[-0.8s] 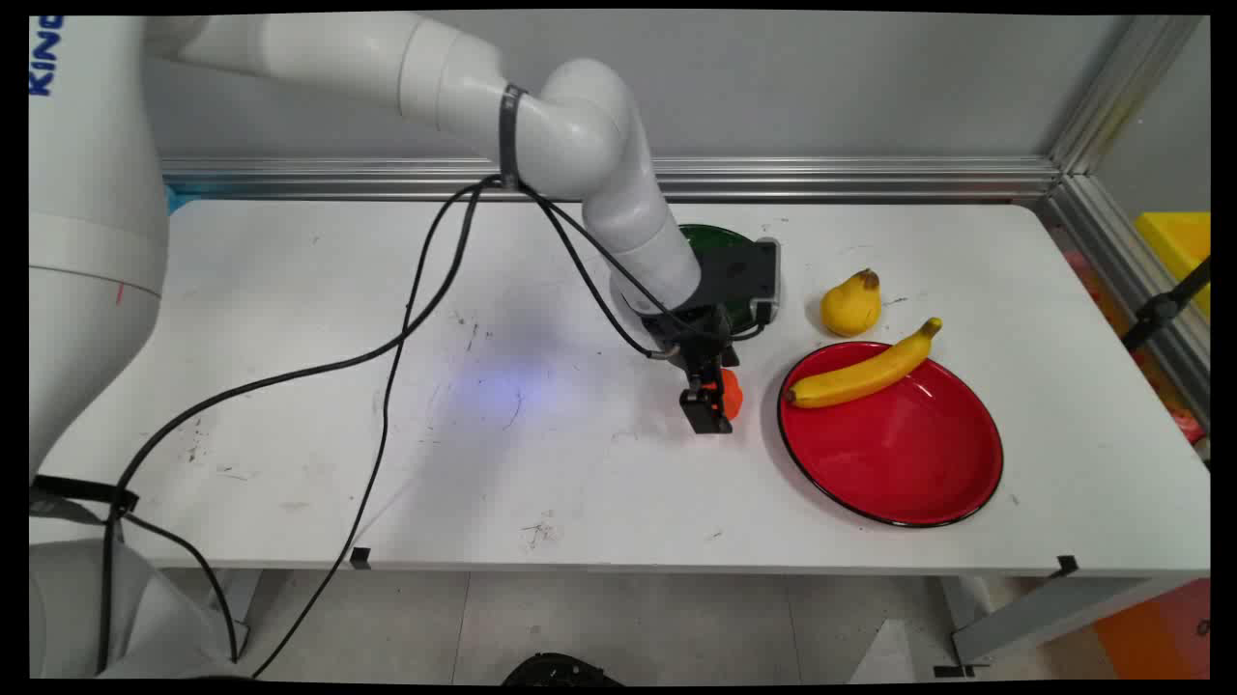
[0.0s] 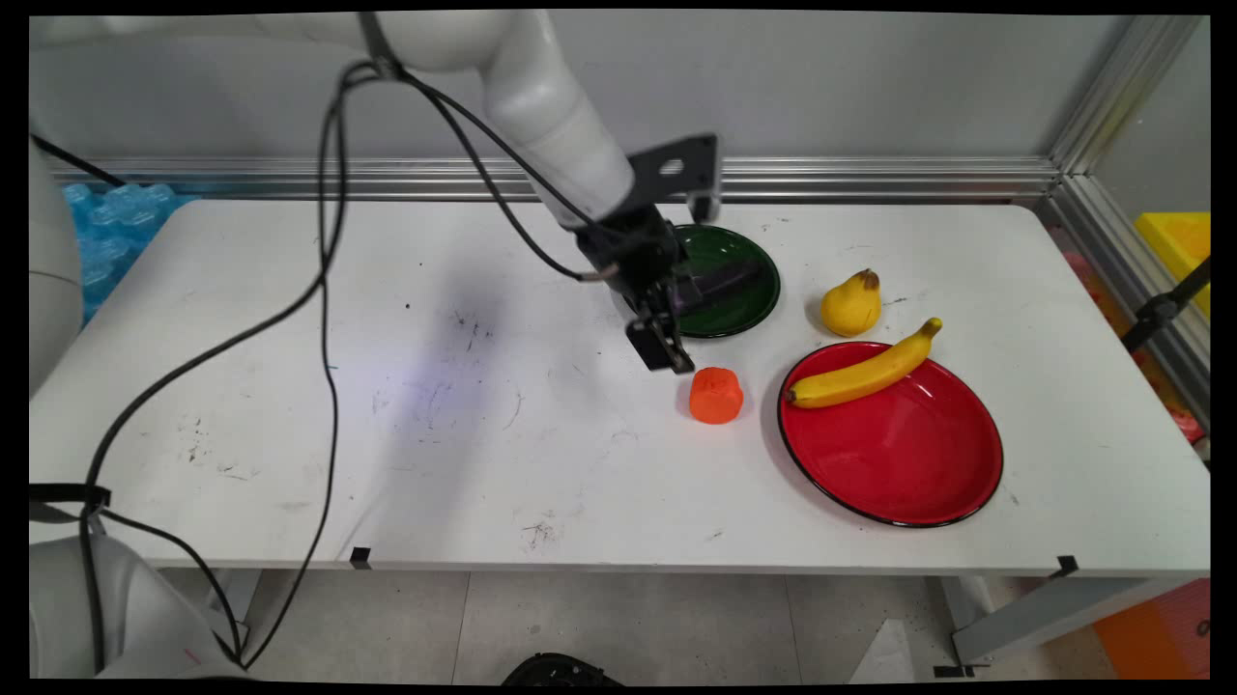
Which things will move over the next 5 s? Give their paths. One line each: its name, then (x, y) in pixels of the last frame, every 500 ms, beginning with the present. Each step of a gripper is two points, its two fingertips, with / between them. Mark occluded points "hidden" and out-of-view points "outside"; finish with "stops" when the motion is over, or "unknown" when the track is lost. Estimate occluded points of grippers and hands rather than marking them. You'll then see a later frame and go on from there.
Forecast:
purple eggplant: (703, 291) (703, 291) (703, 291) (703, 291) (703, 291) (703, 291) (705, 288) (704, 280) (699, 258) (696, 284) (693, 310)
robot gripper: (682, 373)/(682, 320) (649, 307)/(648, 257) (649, 259)/(639, 213) (686, 253)/(662, 216) (708, 276)/(684, 240) (731, 300)/(706, 265) (728, 297)/(712, 272) (724, 288)/(714, 271) (717, 269)/(708, 251) (705, 301)/(701, 282) (693, 333)/(694, 312)

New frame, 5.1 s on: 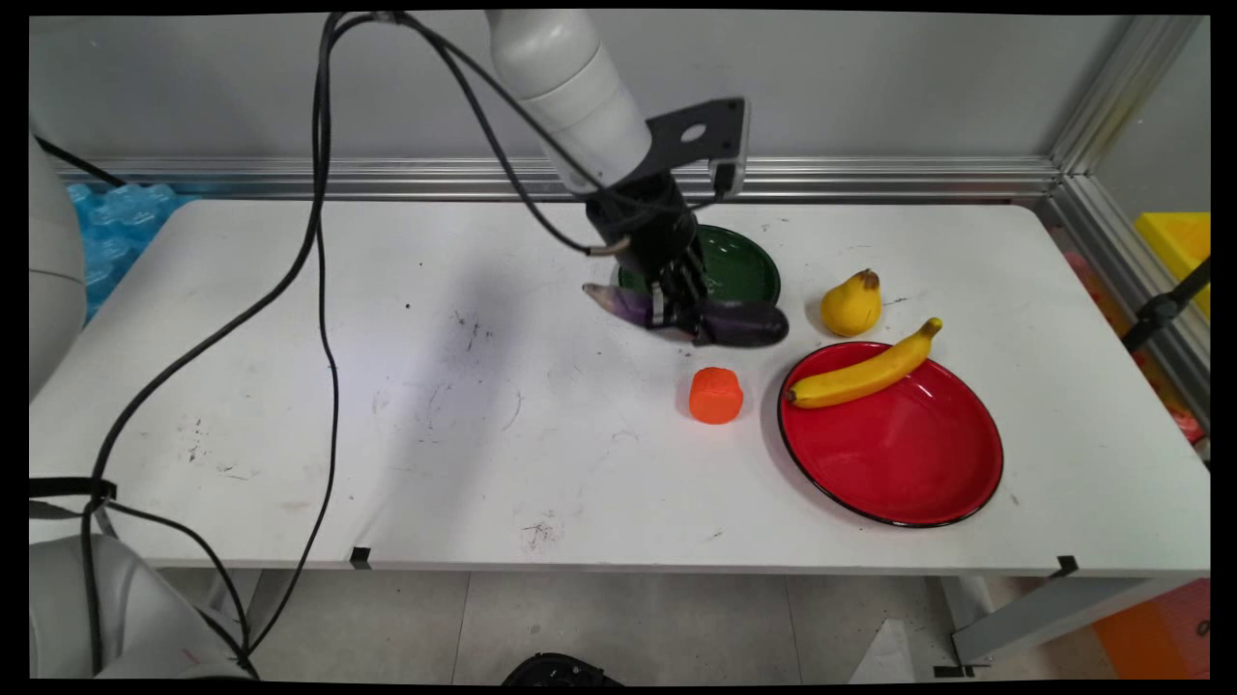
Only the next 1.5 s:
purple eggplant: (692, 317) (687, 384) (686, 423) (686, 455)
robot gripper: (690, 342)/(692, 320) (687, 411)/(692, 386) (687, 451)/(692, 424) (688, 484)/(692, 455)

